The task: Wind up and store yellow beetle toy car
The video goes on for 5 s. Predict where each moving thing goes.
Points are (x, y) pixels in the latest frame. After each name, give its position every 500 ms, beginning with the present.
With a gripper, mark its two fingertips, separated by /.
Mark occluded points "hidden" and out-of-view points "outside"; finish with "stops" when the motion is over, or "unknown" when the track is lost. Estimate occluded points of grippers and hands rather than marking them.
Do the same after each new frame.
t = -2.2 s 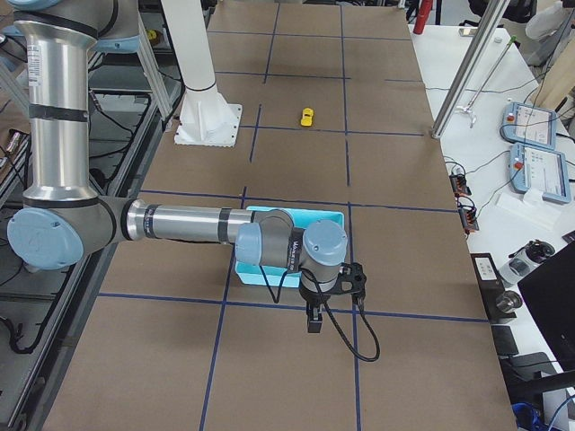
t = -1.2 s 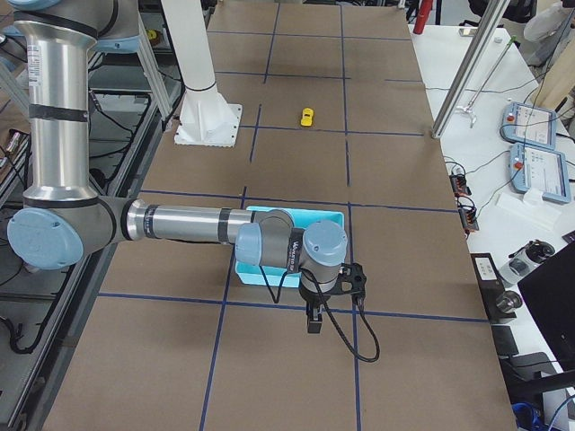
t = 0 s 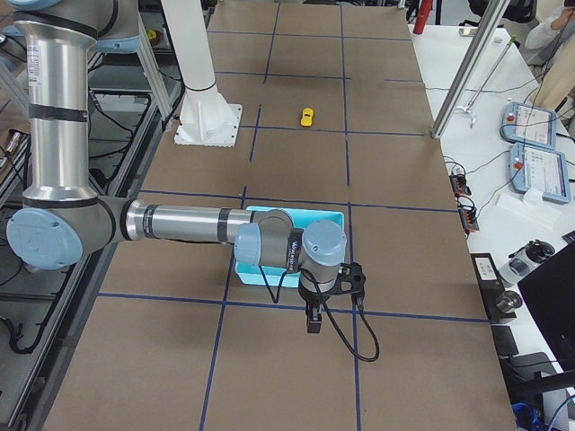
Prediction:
robot's left gripper: outside outside (323, 28)/(311, 35) (323, 46)/(306, 50) (314, 64)/(295, 64) (314, 85)/(295, 84) (316, 99)/(297, 98) (313, 111)/(294, 109) (313, 116)/(294, 113) (313, 118)/(296, 115) (312, 119)/(297, 117)

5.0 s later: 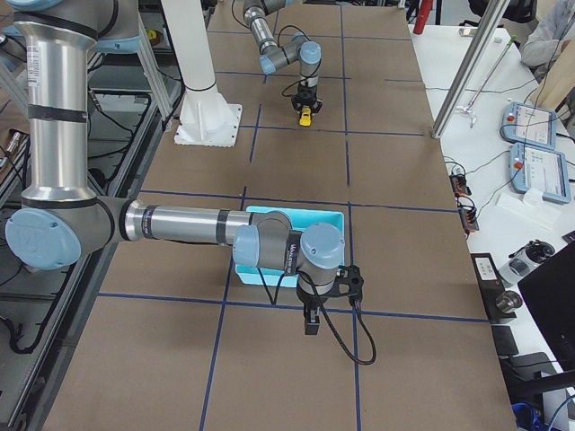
yellow beetle toy car: (305, 117) (307, 115) (309, 113) (311, 111) (311, 111) (309, 111) (308, 111) (307, 110) (308, 109) (311, 104) (311, 97)
robot's left gripper: (312, 119)/(297, 117) (312, 118)/(303, 117) (314, 115)/(305, 114) (315, 115)/(306, 115) (315, 116)/(306, 116) (313, 116)/(304, 115) (311, 116)/(302, 115) (311, 114)/(302, 113) (311, 113)/(302, 112) (314, 108)/(305, 108) (314, 103)/(305, 102)

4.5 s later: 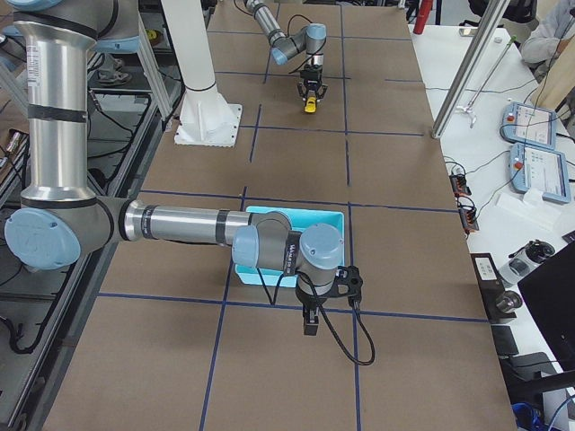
yellow beetle toy car: (311, 104) (311, 97) (311, 90) (309, 92) (304, 116) (298, 144) (289, 180) (285, 201) (284, 206) stops
robot's left gripper: (314, 108)/(305, 108) (314, 103)/(305, 102) (314, 95)/(306, 94) (315, 87)/(305, 85) (323, 77)/(306, 76) (329, 69)/(312, 68) (333, 51)/(316, 53) (339, 22)/(326, 28) outside outside outside
robot's right gripper: (307, 295)/(308, 328) (307, 295)/(308, 328) (307, 295)/(308, 328) (307, 295)/(308, 328) (307, 295)/(308, 328) (307, 295)/(308, 328) (307, 294)/(308, 328) (307, 295)/(307, 329) (310, 288)/(311, 321) (316, 226)/(326, 254) (299, 169)/(316, 191)

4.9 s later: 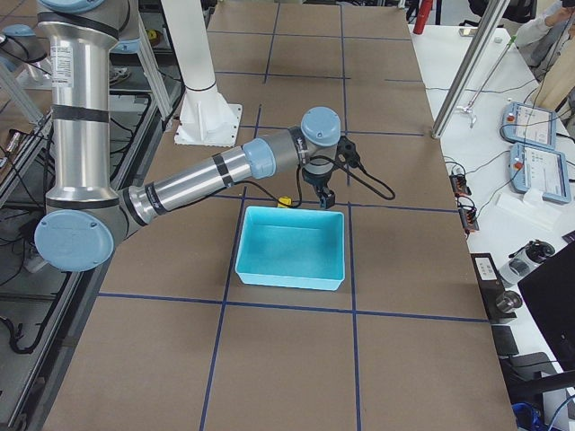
yellow beetle toy car: (284, 207) (284, 207) (284, 207) (284, 207) (284, 207) (284, 207) (285, 201) (287, 190) (290, 182) (293, 198) (294, 222)
robot's right gripper: (304, 174)/(320, 197) (284, 160)/(304, 178) (274, 169)/(298, 175) (274, 189)/(298, 191) (274, 203)/(297, 206) (270, 205)/(293, 208) (274, 205)/(287, 207) (278, 201)/(290, 203) (282, 178)/(295, 181) (285, 199)/(299, 201) (286, 229)/(301, 230)

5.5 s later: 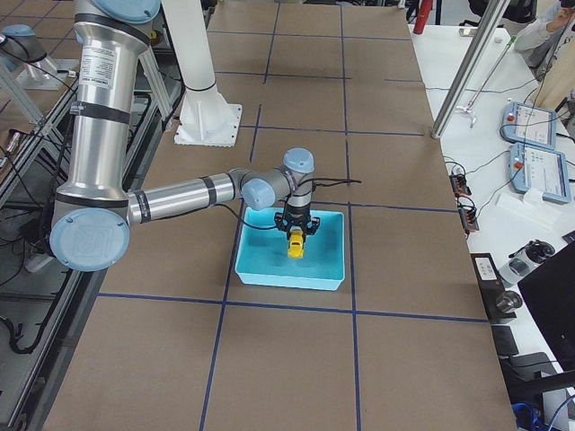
robot's right gripper: (289, 243)/(303, 245) (285, 248)/(299, 250) (280, 246)/(294, 248) (274, 240)/(299, 244) (276, 232)/(301, 238) (291, 243)/(315, 259) (306, 252)/(327, 276) (307, 267)/(316, 298) (314, 271)/(308, 302) (303, 284)/(301, 316) (299, 288)/(297, 320)

